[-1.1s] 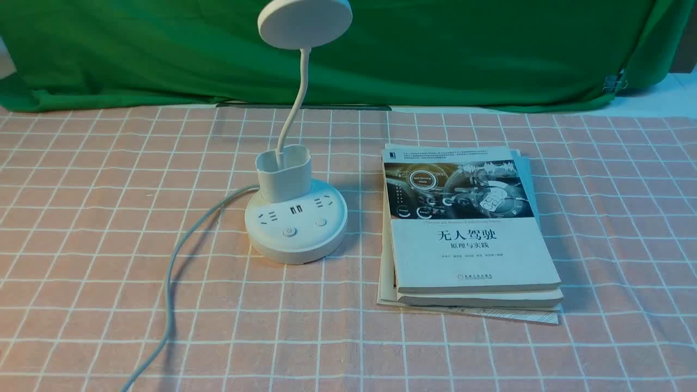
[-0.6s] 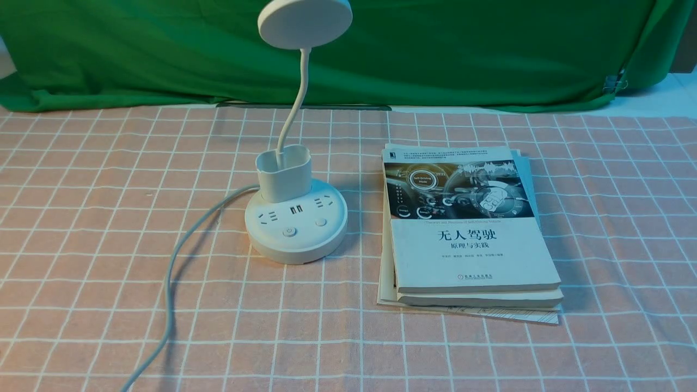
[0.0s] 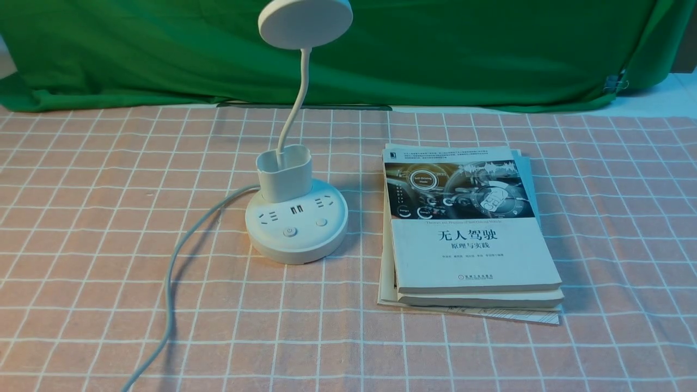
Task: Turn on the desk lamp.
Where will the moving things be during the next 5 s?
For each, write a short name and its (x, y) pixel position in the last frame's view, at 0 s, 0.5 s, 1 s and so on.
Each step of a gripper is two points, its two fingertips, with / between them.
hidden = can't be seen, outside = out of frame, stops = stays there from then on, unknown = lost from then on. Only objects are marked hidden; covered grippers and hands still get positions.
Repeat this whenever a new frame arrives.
robot's left gripper: outside outside outside outside outside (210, 221)/(212, 221) (317, 213)/(318, 213) (325, 219)/(326, 220) (320, 224)/(322, 224) (294, 189)/(296, 190) (164, 271)/(166, 272)

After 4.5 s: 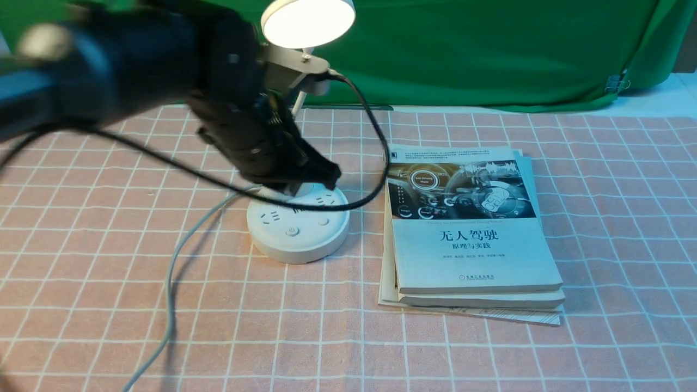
robot's left gripper: (289, 187)/(291, 188) (154, 273)/(157, 274) (4, 274)/(7, 276) (7, 283)/(10, 283) outside outside outside stops

